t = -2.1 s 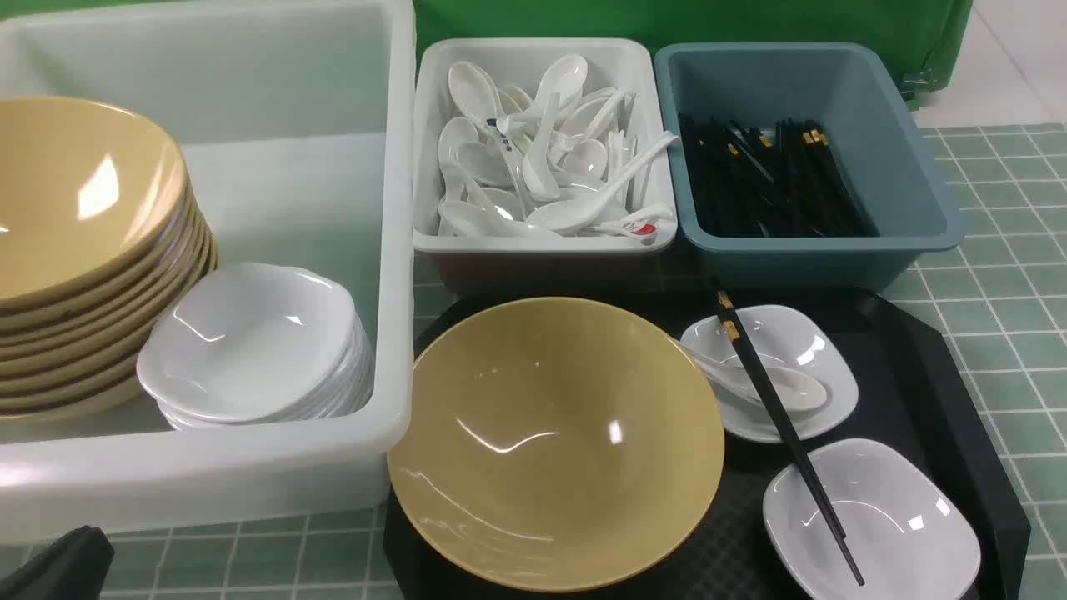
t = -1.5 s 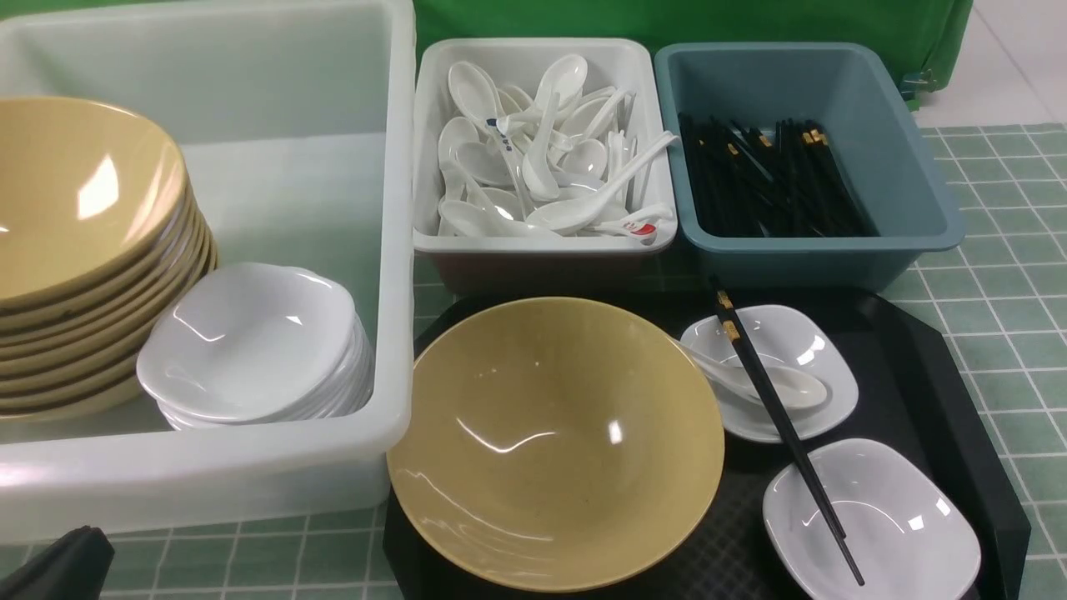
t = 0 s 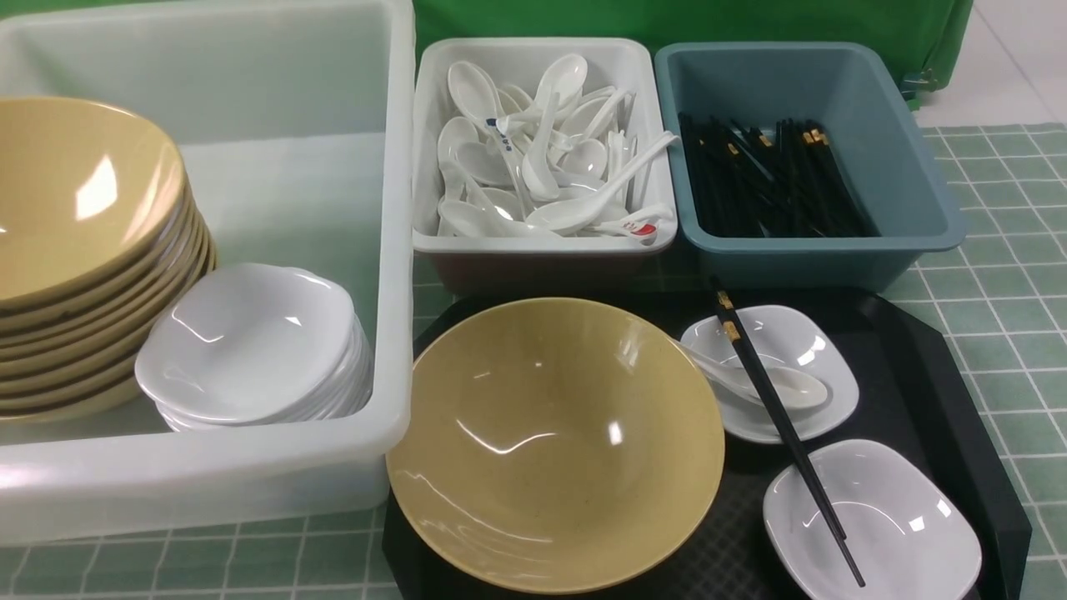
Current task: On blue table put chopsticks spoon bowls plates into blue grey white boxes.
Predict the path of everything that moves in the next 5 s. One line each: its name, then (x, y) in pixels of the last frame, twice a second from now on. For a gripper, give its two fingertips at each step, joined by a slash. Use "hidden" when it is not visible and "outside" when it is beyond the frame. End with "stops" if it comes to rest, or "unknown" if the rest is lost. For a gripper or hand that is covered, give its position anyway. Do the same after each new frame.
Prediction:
large tan bowl: (555, 443) (555, 443) (555, 443) (567, 444) (597, 447) (622, 450) (639, 453) (503, 304) (222, 136) (32, 151) (17, 186)
robot's left gripper: outside outside (271, 281)/(272, 281) (592, 408)/(593, 409) (767, 434)/(769, 435) (512, 276)/(562, 313) (536, 361)/(557, 380) (538, 255)/(539, 256) outside outside outside
robot's right gripper: outside outside (1023, 499)/(1028, 497) (962, 486)/(967, 484) (961, 477)/(966, 474) (961, 473)/(967, 469) (961, 471)/(967, 468) (960, 472)/(968, 468) (958, 476)/(967, 471) (956, 476)/(966, 471) (941, 488)/(952, 483)

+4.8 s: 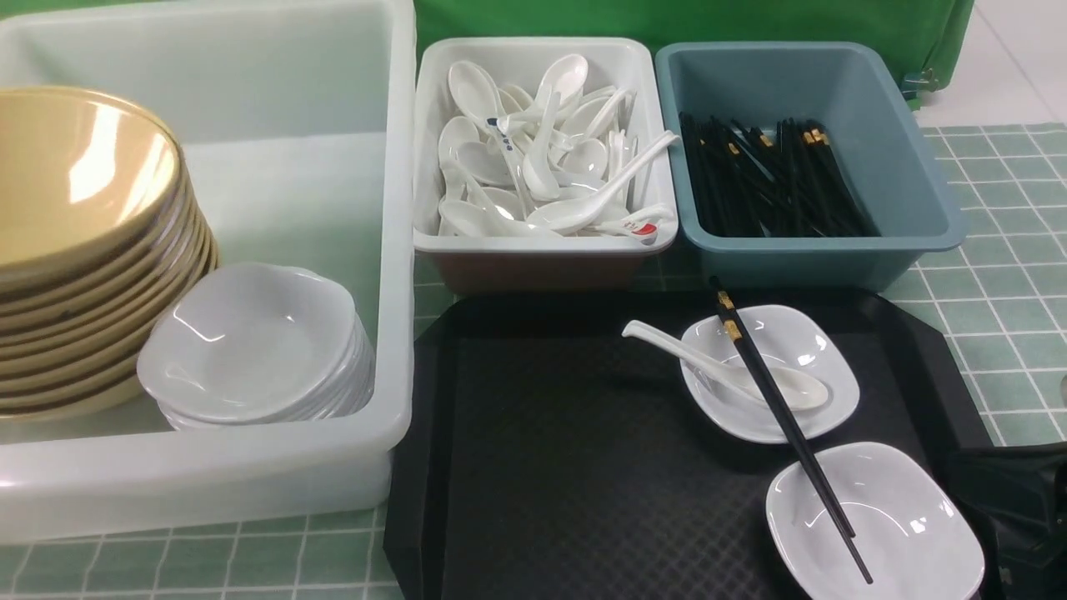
pair of black chopsticks: (790, 428) (790, 428) (791, 427) (796, 384) (800, 230) (813, 216) (820, 207) stops
white soup spoon: (737, 372) (737, 372) (737, 372) (737, 372) (737, 372) (737, 372) (737, 375) (742, 388) (637, 87) (563, 147) (565, 148)
small white dish: (769, 373) (769, 373) (769, 373) (769, 373) (769, 373) (769, 373) (769, 373) (777, 407) (752, 392) stops
robot's left gripper: outside outside (78, 502)/(78, 502) (52, 440)/(53, 440) (37, 424)/(38, 424) (37, 423)/(37, 423) (37, 423)/(37, 424) (37, 423)/(37, 424) (37, 423)/(37, 423) (42, 434)/(42, 434) (38, 423)/(38, 424)
robot's right gripper: (955, 477)/(965, 472) (835, 502)/(862, 480) (756, 426)/(795, 400) (764, 409)/(779, 400) (799, 141)/(818, 132) (761, 178)/(793, 164) (700, 370)/(725, 336) (722, 385)/(729, 376) (624, 57)/(637, 51) (626, 168)/(674, 139) (791, 401)/(839, 385)

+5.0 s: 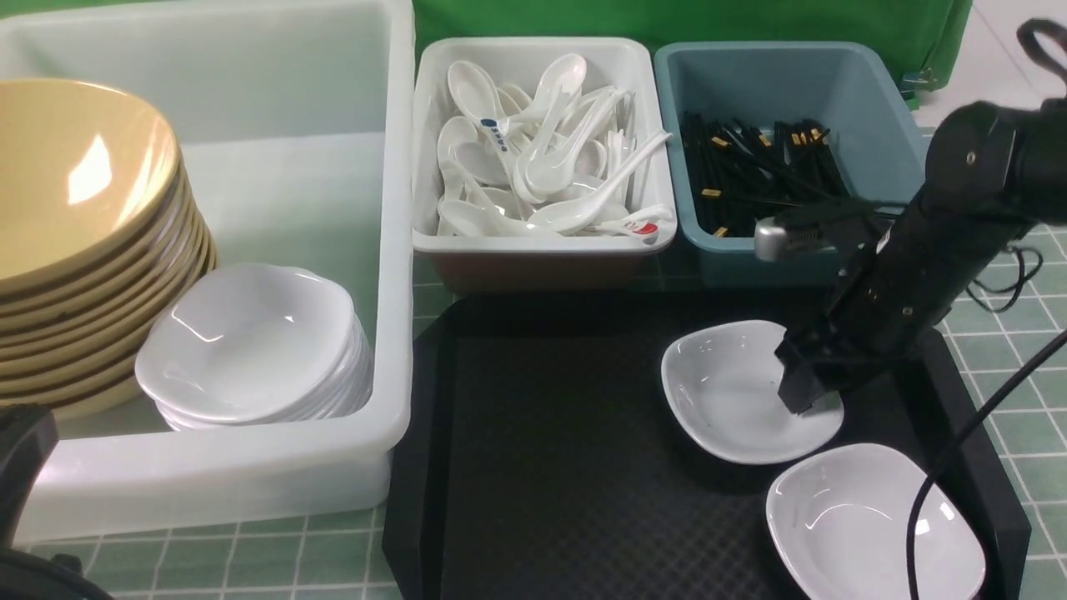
small white dish: (752, 392) (563, 294) (369, 262) (248, 318) (240, 342) stops
small white dish: (874, 528) (877, 530) (879, 532) (879, 532) (879, 532) (839, 510) (630, 409) (373, 335) (244, 325) (235, 332) (235, 332)
robot's left gripper: (38, 423)/(38, 424) (5, 423)/(5, 423) outside outside outside (6, 423)/(7, 423) (3, 418)/(4, 419) stops
robot's right gripper: (791, 401)/(839, 385) (797, 342)/(805, 340) (325, 229)/(335, 222) (322, 302)/(367, 262) (835, 399)/(882, 366) (850, 504)/(892, 487) (674, 314)/(680, 312) (307, 259)/(329, 245) (587, 266)/(607, 243) (923, 312)/(928, 308) (952, 529)/(956, 525)

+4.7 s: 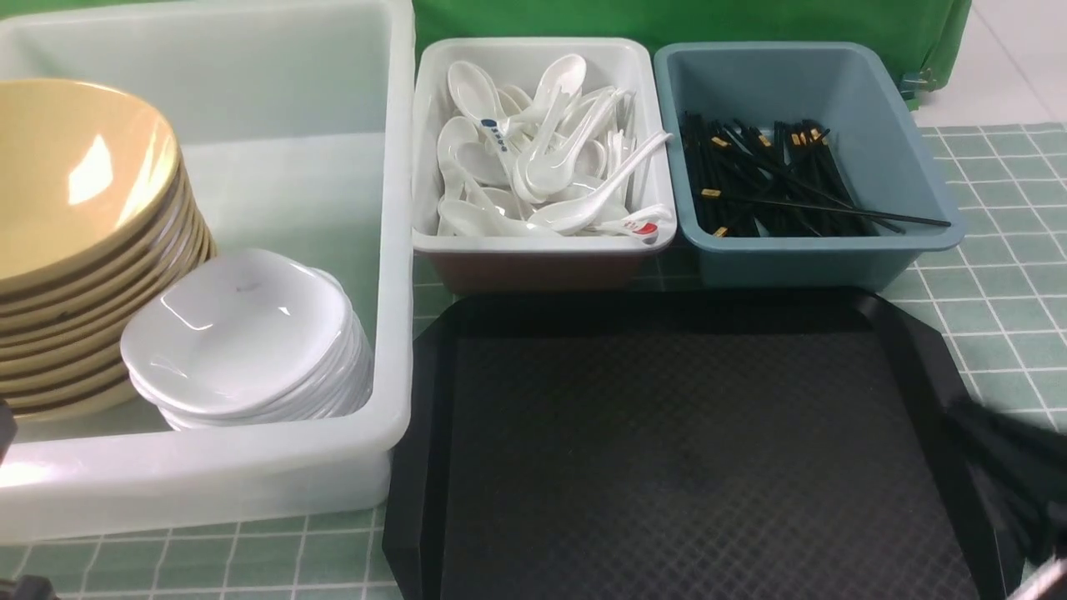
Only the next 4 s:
robot's left gripper: outside outside (5, 429)/(5, 429) (5, 429)/(6, 429) (28, 484)/(29, 484) (87, 540)/(88, 540) stops
robot's right gripper: (949, 415)/(954, 410) (1019, 517)/(1024, 514) outside outside stops

